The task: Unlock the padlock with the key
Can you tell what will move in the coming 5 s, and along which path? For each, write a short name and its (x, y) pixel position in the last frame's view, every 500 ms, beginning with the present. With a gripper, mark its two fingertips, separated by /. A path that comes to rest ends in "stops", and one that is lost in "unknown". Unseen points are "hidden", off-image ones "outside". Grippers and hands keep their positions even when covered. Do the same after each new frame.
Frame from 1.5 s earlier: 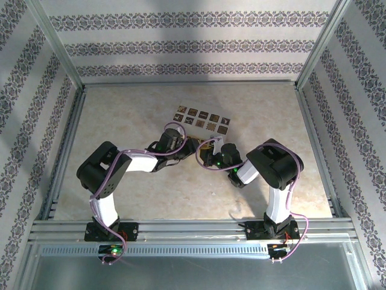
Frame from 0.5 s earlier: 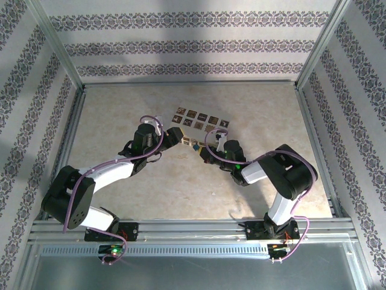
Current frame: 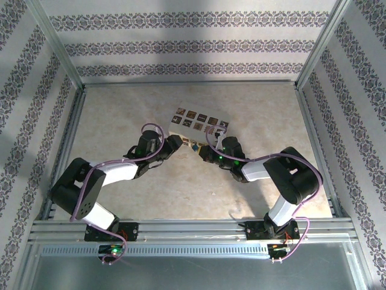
robot's left gripper: (176, 146)/(182, 141) (187, 151)/(191, 145) (191, 150)/(193, 146) (193, 147)/(194, 144) (193, 146)/(194, 145) (192, 146)/(192, 145) (192, 147)/(192, 146) (191, 148)/(191, 147) stops
robot's right gripper: (199, 150)/(199, 150) (198, 151)/(198, 151) (198, 151)/(198, 151) (197, 150)/(197, 150) (196, 148)/(199, 149) (206, 144)/(214, 143) (211, 146)/(227, 135) (209, 153)/(224, 135) (201, 164)/(207, 146) (197, 165)/(201, 150) (194, 163)/(197, 153)

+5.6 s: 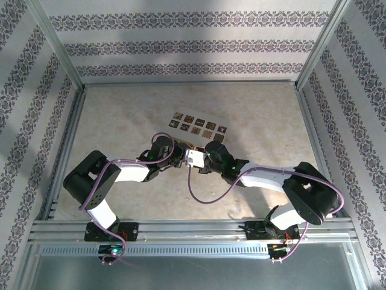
robot's left gripper: (191, 150)/(191, 149) (190, 150)/(191, 149) (190, 149)/(190, 148) (190, 149)/(191, 149) (192, 147)/(192, 146) (192, 146)/(192, 145) (191, 145)/(191, 144) (191, 151)/(191, 150) (190, 153)/(191, 152) (190, 156)/(193, 153) (180, 152)/(186, 146)
robot's right gripper: (193, 158)/(195, 152) (193, 156)/(193, 153) (193, 153)/(193, 153) (193, 154)/(193, 154) (195, 151)/(195, 151) (195, 150)/(195, 150) (195, 149)/(195, 149) (198, 140)/(205, 139) (216, 134)/(227, 133) (217, 136)/(228, 134) (220, 137)/(232, 136)

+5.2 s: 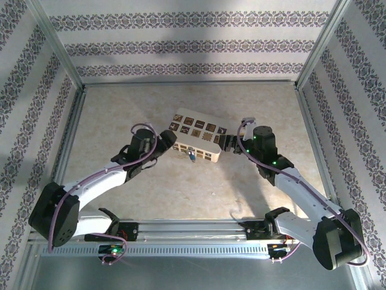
robot's left gripper: (164, 144)/(174, 136) (159, 126)/(171, 119) (171, 133)/(181, 126) (170, 144)/(181, 137) (167, 129)/(177, 125) (185, 131)/(193, 127) (185, 133)/(193, 129) stops
robot's right gripper: (221, 136)/(238, 135) (222, 139)/(236, 146) (213, 130)/(226, 138) (211, 120)/(224, 127) (222, 135)/(234, 138) (205, 160)/(213, 160) (199, 156)/(206, 157) (195, 152)/(201, 152) (196, 152)/(199, 152) (197, 153)/(198, 153) (199, 152)/(199, 152)

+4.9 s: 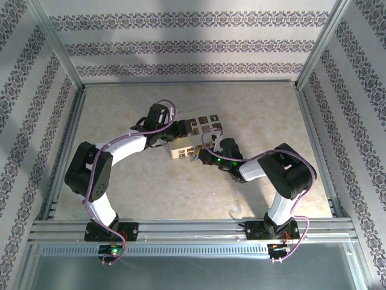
small blue padlock: (196, 155) (198, 154) (202, 152) (210, 148) (220, 144) (229, 144) (234, 157) (239, 169) (233, 182) (230, 188) (225, 188)
small silver key: (192, 159) (194, 159) (198, 156) (206, 151) (216, 146) (225, 146) (231, 161) (237, 175) (235, 188) (232, 195) (227, 194)
robot's left gripper: (183, 133)/(191, 129) (182, 138)/(190, 134) (183, 138)/(192, 134) (184, 138)/(192, 134) (181, 136)/(191, 132) (156, 120)/(172, 117) (127, 124)/(148, 119) (118, 126)/(140, 120) (114, 127)/(135, 119) stops
robot's right gripper: (199, 153)/(199, 153) (200, 151)/(200, 151) (204, 149)/(204, 149) (211, 144)/(211, 144) (220, 140)/(220, 140) (230, 135)/(230, 135) (238, 148)/(238, 148) (236, 163)/(236, 163) (231, 178)/(231, 178) (228, 185)/(228, 185) (222, 185)/(222, 185)

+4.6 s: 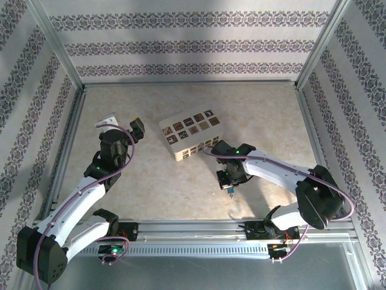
small blue padlock: (230, 189) (224, 187) (222, 187) stops
small silver key: (232, 196) (226, 194) (224, 193) stops
robot's right gripper: (227, 186)/(227, 186) (221, 184)/(221, 184) (218, 184)/(218, 184) (217, 184)/(217, 184) (216, 184)/(217, 184) (213, 184)/(218, 182) (207, 180)/(221, 176) (206, 179)/(224, 174) (208, 172)/(228, 167) (219, 158)/(239, 155) (237, 146)/(259, 146)

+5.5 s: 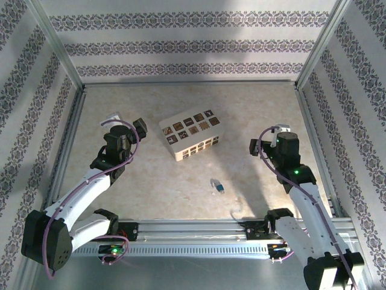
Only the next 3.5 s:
robot's left gripper: (118, 129)/(138, 121) (117, 129)/(137, 120) (117, 129)/(137, 121) (114, 130)/(134, 122) (105, 133)/(127, 125) (107, 135)/(129, 131) (114, 137)/(136, 137) (113, 138)/(134, 138)
robot's right gripper: (256, 141)/(279, 144) (270, 135)/(293, 140) (269, 138)/(290, 143) (258, 135)/(278, 138) (250, 129)/(270, 129) stops

